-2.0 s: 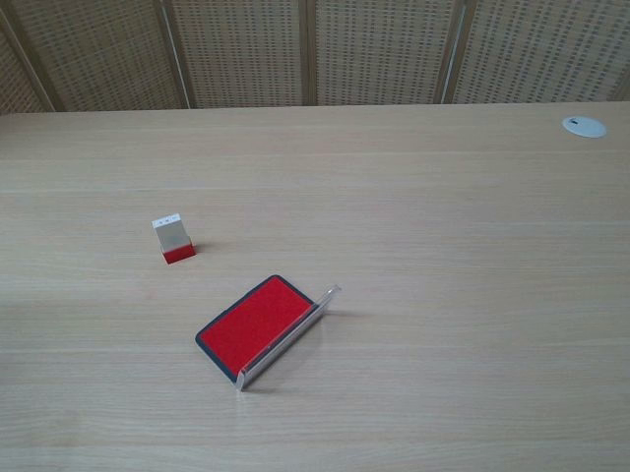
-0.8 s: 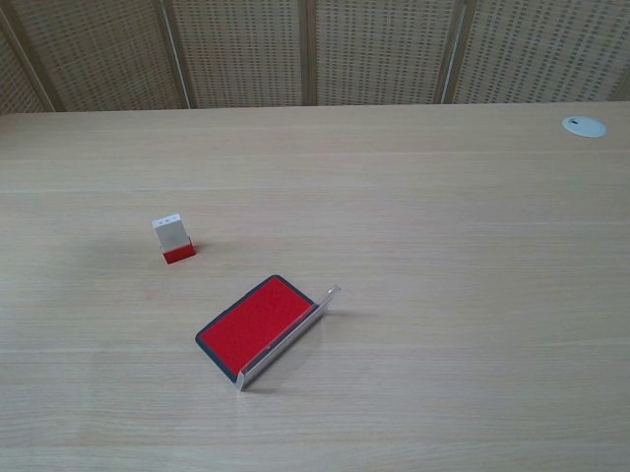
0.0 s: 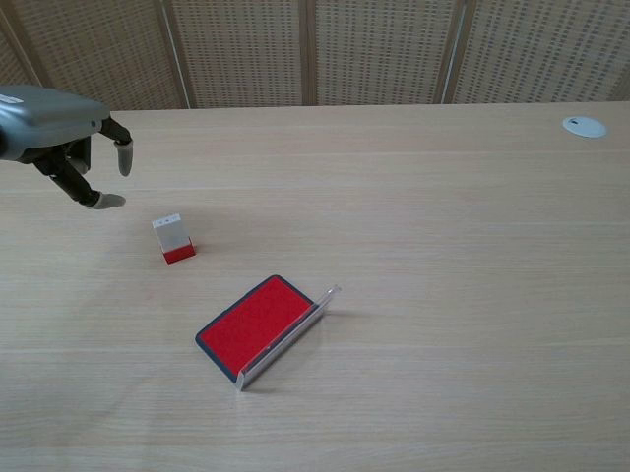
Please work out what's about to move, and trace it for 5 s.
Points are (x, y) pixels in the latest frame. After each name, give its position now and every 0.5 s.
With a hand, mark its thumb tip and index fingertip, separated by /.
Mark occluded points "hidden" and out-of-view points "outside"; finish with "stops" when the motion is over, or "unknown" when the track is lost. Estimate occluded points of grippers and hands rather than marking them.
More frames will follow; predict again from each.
white stamp with red base: (174, 239) (174, 239) (174, 239) (174, 239) (174, 239) (173, 238) (173, 230) (194, 222) (231, 259) (243, 290) (253, 307)
left robot hand: (123, 201)/(125, 174) (156, 225)/(157, 201) (166, 235)/(169, 211) (164, 238)/(167, 216) (167, 238)/(169, 218) (171, 235)/(170, 219) (171, 226)/(170, 212) (187, 216)/(192, 203) (222, 254)/(231, 239) (236, 286)/(247, 272) (247, 305)/(258, 290)

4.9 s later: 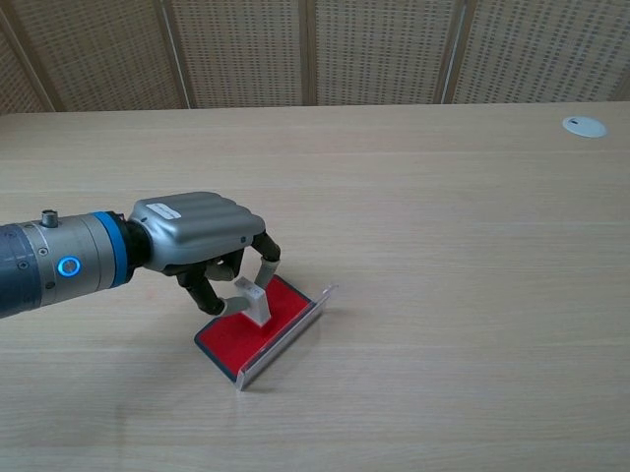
white stamp with red base: (253, 307) (252, 310) (228, 275) (173, 268) (159, 276) (161, 276) (160, 278) (157, 280) (154, 283) stops
left robot hand: (247, 303)/(258, 289) (248, 312)/(258, 296) (223, 276)/(235, 261) (168, 268)/(179, 254) (155, 277)/(162, 259) (158, 278)/(163, 259) (158, 282)/(163, 261) (152, 286)/(157, 262) (142, 298)/(137, 266) (124, 296)/(115, 258) (73, 264)/(62, 221)

